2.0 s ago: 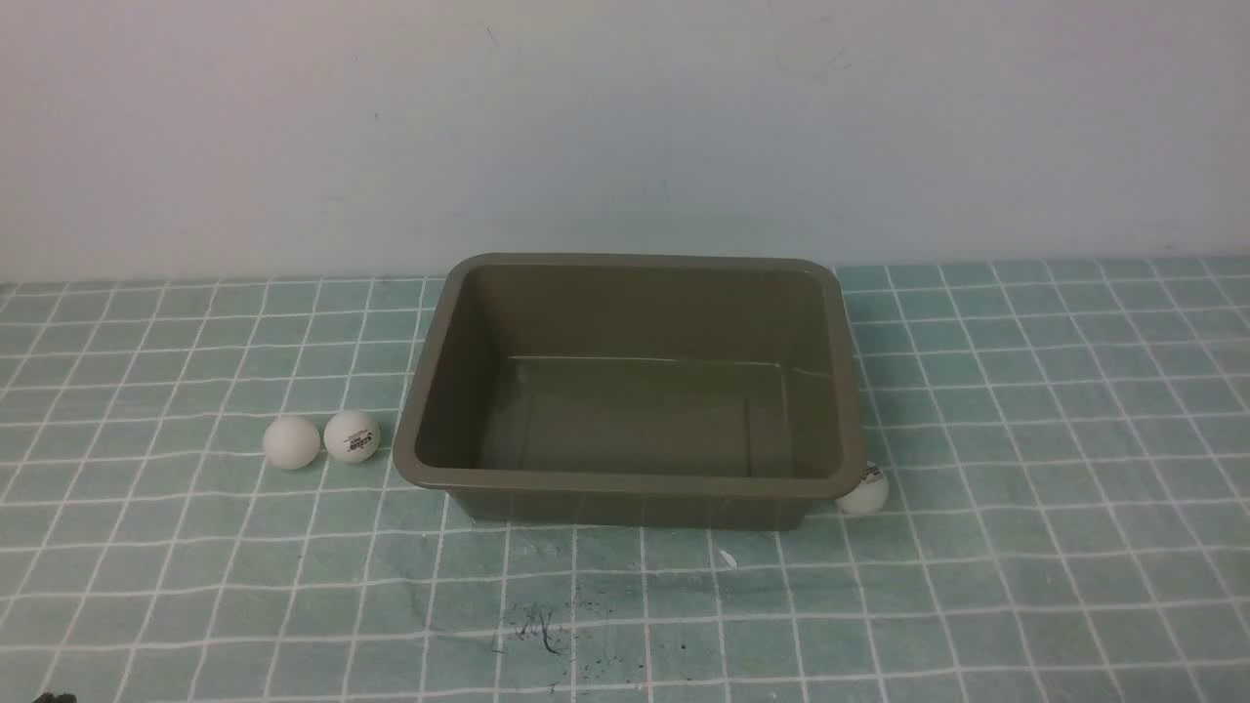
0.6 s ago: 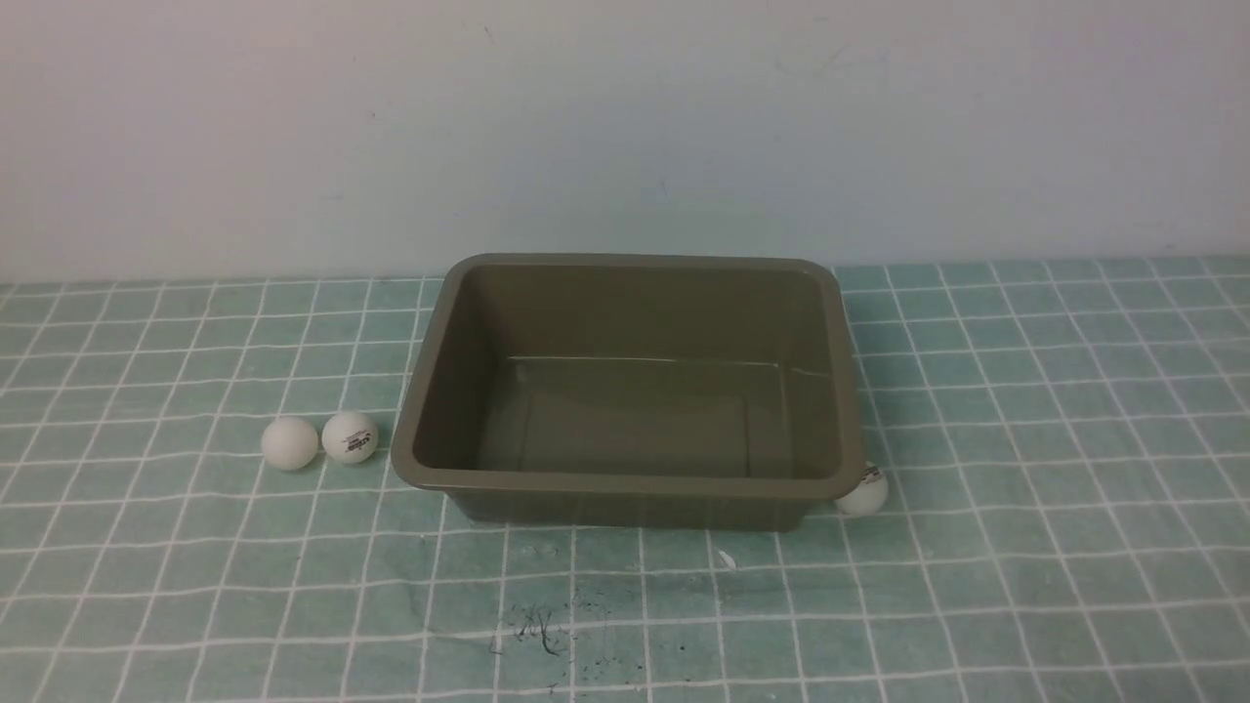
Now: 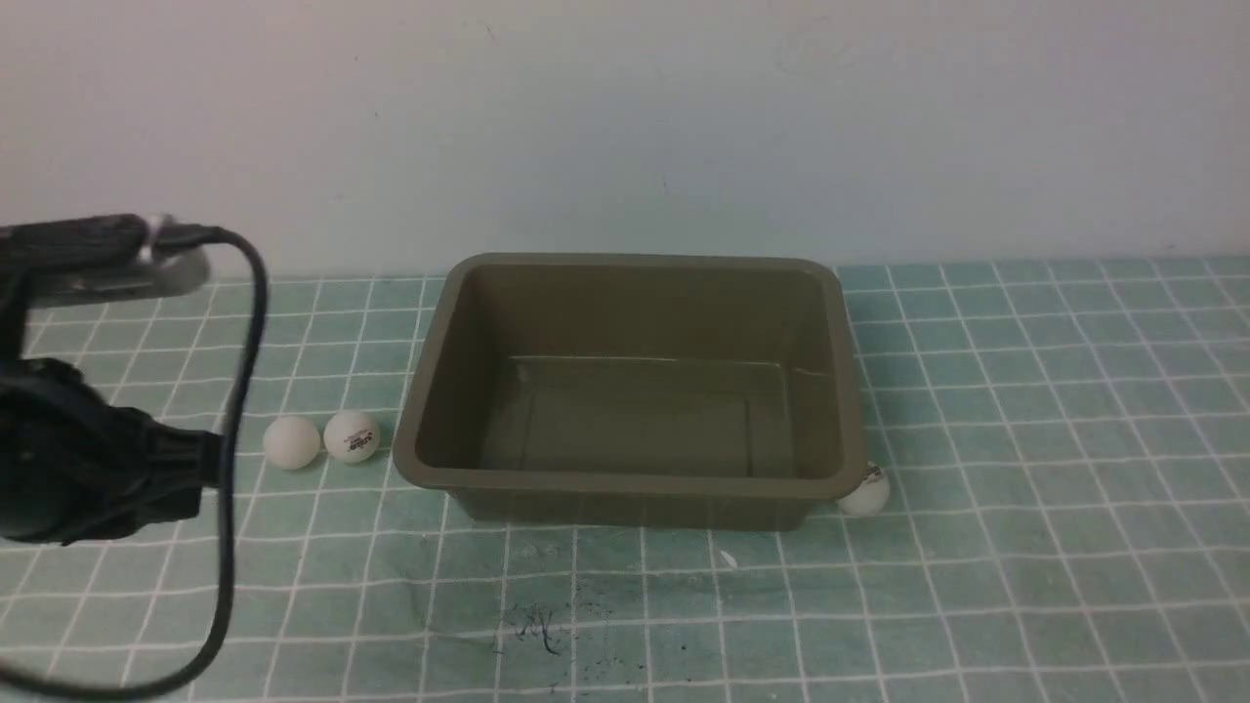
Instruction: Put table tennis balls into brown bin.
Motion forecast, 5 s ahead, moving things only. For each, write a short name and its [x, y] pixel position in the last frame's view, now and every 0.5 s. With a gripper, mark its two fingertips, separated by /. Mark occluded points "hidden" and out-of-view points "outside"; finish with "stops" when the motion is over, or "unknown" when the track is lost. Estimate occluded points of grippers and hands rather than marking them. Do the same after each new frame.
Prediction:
white table tennis ball: [291, 441] [291, 441] [291, 441] [273, 445] [420, 309] [537, 426] [627, 444] [694, 442] [749, 429] [797, 413] [654, 466]
white table tennis ball: [352, 435] [352, 435] [352, 435] hidden hidden hidden hidden hidden hidden [435, 426] [435, 426]
white table tennis ball: [861, 488] [861, 488] [861, 488] [861, 488] [861, 488] [861, 488] [861, 488] [879, 487] hidden [834, 392] [778, 368]
brown plastic bin: [631, 389] [631, 389] [631, 389] [631, 389] [631, 389] [631, 389] [631, 389] [621, 389] [621, 389] [671, 392] [684, 392]
robot's left gripper: [183, 492]/[183, 492] [249, 399]/[254, 400] [237, 419]/[310, 419] [258, 449]/[305, 450] [405, 312]/[451, 314] [414, 311]/[450, 312] [344, 376]/[344, 376] [345, 376]/[345, 376] [368, 410]/[368, 410] [438, 421]/[438, 421] [402, 400]/[452, 406]
robot's right gripper: outside outside outside outside outside [1094, 470]/[1111, 470] [884, 465]/[949, 459] [842, 487]/[907, 490] [879, 370]/[929, 368] [824, 329]/[878, 327] [862, 195]/[942, 190]

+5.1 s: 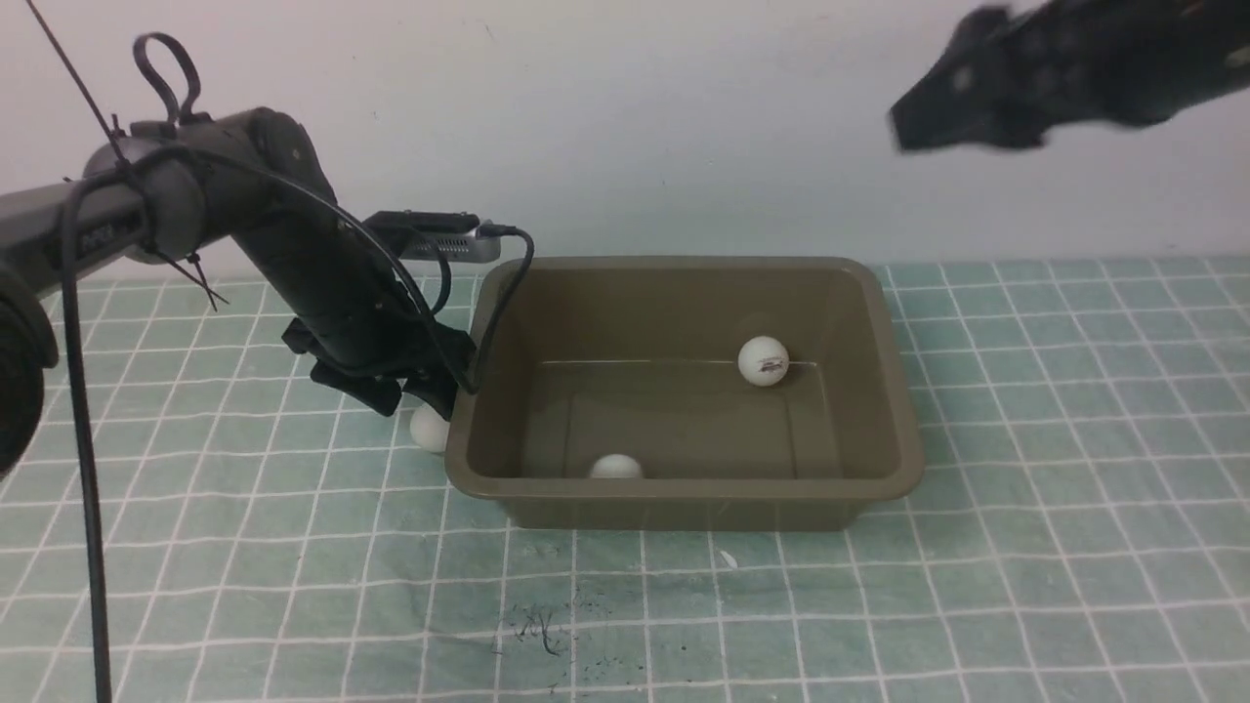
white table tennis ball: [615, 480] [549, 486] [551, 492] [553, 492] [553, 492] [553, 492] [560, 491] [573, 488] [607, 485] [645, 481] [666, 480]
white table tennis ball: [435, 426] [385, 361] [555, 305] [592, 424] [637, 441] [692, 458] [721, 457] [731, 448] [723, 435] [713, 421] [701, 412]
white table tennis ball: [764, 361] [719, 371] [699, 369] [727, 369] [752, 369] [741, 370] [730, 371] stops
robot's left gripper: [401, 404]/[458, 412] [369, 346]/[410, 352] [538, 287]/[581, 298] [500, 180]/[504, 181] [160, 95]/[160, 95] [35, 441]/[35, 441] [24, 499]/[24, 499] outside stops
robot's right gripper: [927, 114]/[1005, 106] outside outside outside outside outside outside outside outside outside outside

